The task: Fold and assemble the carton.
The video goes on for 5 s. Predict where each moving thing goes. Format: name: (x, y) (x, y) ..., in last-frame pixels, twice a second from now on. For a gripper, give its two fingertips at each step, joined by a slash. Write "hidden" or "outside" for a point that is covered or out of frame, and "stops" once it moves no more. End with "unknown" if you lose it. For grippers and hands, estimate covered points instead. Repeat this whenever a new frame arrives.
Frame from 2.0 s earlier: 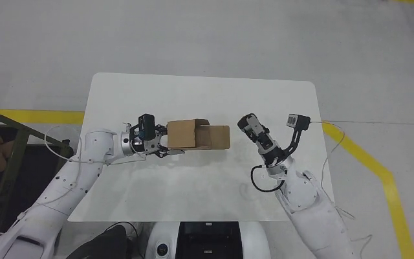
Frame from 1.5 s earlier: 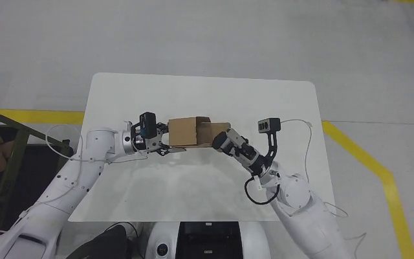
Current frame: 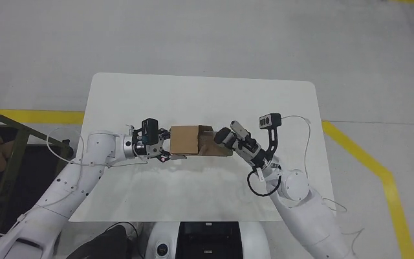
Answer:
brown cardboard carton: (198, 141) (198, 144) (198, 145) (197, 140) (196, 133) (196, 134) (197, 141) (197, 148) (197, 146) (197, 143) (198, 142)
robot's left gripper: (184, 129)/(186, 158) (185, 132)/(187, 162) (185, 132)/(186, 162) (183, 129)/(185, 159) (180, 121)/(184, 150) (183, 120)/(186, 150) (189, 132)/(190, 162) (188, 135)/(188, 165) (185, 132)/(186, 161) (184, 130)/(185, 159) (183, 124)/(184, 166)
robot's right gripper: (234, 123)/(215, 131) (235, 115)/(217, 122) (221, 126)/(200, 134) (234, 118)/(216, 125) (245, 132)/(233, 144) (237, 136)/(228, 146) (229, 131)/(220, 139) (222, 126)/(214, 136) (228, 129)/(218, 142) (219, 139)/(218, 149) (218, 143)/(218, 143)

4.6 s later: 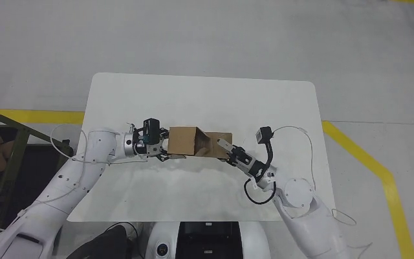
robot's left gripper: (184, 129)/(185, 158) (182, 123)/(184, 165) (181, 117)/(183, 159) (185, 124)/(186, 153) (184, 125)/(185, 152) (182, 122)/(184, 149) (184, 124)/(186, 152) (186, 127)/(187, 154) (185, 127)/(186, 155) (184, 122)/(186, 151) (189, 132)/(189, 160)
robot's right gripper: (219, 140)/(217, 148) (219, 143)/(219, 143) (219, 144)/(219, 144) (220, 143)/(220, 143) (232, 134)/(225, 142) (247, 125)/(234, 131) (230, 125)/(213, 134) (219, 124)/(201, 134) (237, 120)/(219, 129) (250, 126)/(234, 138) (238, 122)/(222, 131)

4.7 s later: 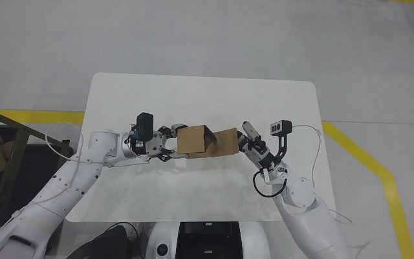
brown cardboard carton: (204, 142) (198, 148) (203, 143) (197, 144) stops
robot's right gripper: (246, 123)/(228, 132) (233, 122)/(216, 132) (236, 123)/(222, 134) (230, 122)/(217, 135) (221, 127)/(217, 133) (212, 135)/(211, 139) (210, 138)/(211, 143) (210, 140)/(214, 145) stops

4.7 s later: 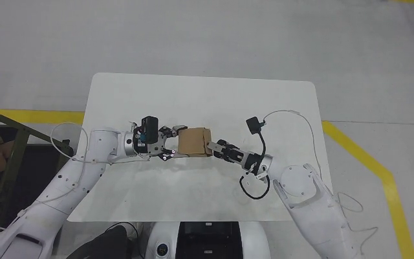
robot's right gripper: (207, 144)/(214, 146) (209, 142)/(215, 144) (207, 141)/(213, 143) (206, 138)/(212, 141) (207, 138)/(213, 140) (211, 135)/(215, 138) (213, 138)/(216, 141) (212, 140)/(214, 142) (206, 142)/(207, 143) (207, 139)/(208, 140) (204, 143)/(204, 143)

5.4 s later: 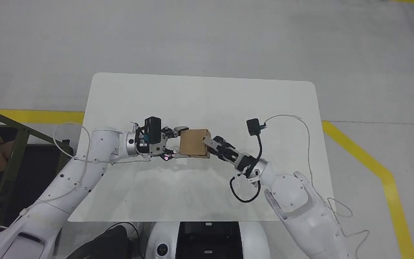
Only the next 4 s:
brown cardboard carton: (195, 144) (195, 146) (196, 151) stops
robot's left gripper: (189, 130)/(189, 157) (188, 131)/(189, 158) (191, 140)/(191, 165) (189, 133)/(189, 171) (171, 113)/(179, 150) (144, 102)/(159, 136) (124, 87)/(144, 122) stops
robot's right gripper: (203, 138)/(210, 141) (217, 128)/(226, 130) (224, 129)/(232, 124) (225, 132)/(233, 126) (226, 137)/(234, 127) (241, 139)/(260, 115) (256, 121)/(283, 97) stops

